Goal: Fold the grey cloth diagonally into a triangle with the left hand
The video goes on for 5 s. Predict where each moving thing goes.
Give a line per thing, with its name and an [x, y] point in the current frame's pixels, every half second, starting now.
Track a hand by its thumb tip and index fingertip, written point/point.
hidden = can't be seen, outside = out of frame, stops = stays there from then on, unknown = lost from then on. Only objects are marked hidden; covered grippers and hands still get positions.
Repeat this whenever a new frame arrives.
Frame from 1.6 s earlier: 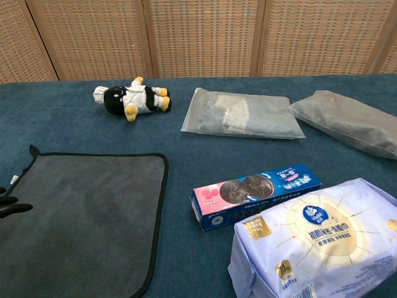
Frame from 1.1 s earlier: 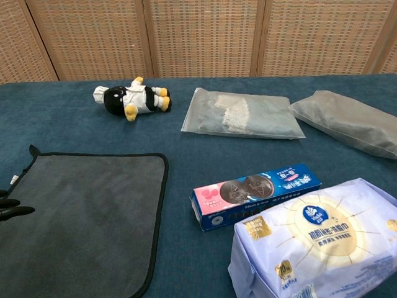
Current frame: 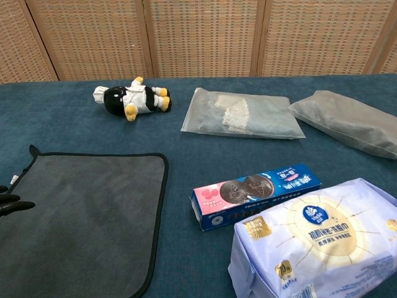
grey and green cloth: [71, 222] [71, 222] [76, 222] [88, 220] [98, 215] [106, 207] [109, 207] [112, 203] stops
left robot hand: outside outside outside [30, 207]/[36, 201] [77, 178]/[84, 171] [107, 160]/[114, 153] [119, 162]/[126, 156] [128, 157]/[135, 151] [130, 149]/[166, 117] [105, 130]/[135, 81] [44, 143]/[69, 66]

